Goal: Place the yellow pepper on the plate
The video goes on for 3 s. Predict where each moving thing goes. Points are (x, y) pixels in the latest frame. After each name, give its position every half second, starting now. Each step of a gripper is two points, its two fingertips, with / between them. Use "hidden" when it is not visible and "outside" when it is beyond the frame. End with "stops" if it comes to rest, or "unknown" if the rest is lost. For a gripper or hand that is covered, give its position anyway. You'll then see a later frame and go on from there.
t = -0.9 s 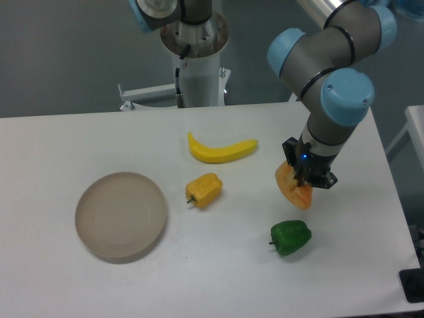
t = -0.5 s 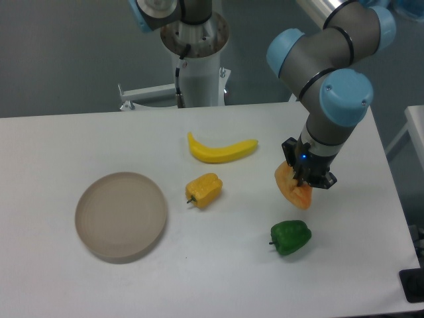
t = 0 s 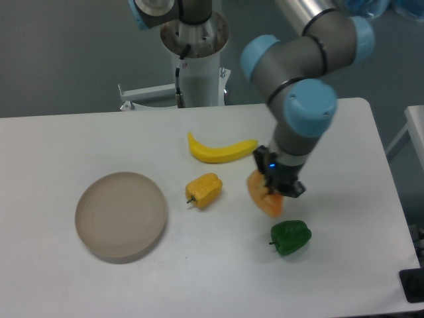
orange triangular pastry: (267, 192) (192, 195) (132, 198) (117, 206) (105, 213) stops
gripper: (271, 190)/(270, 189) (194, 193)/(194, 192) (131, 200)/(130, 198) (126, 219)/(105, 195) (156, 223)/(129, 199) (253, 216)/(222, 192) (303, 193)/(276, 165)

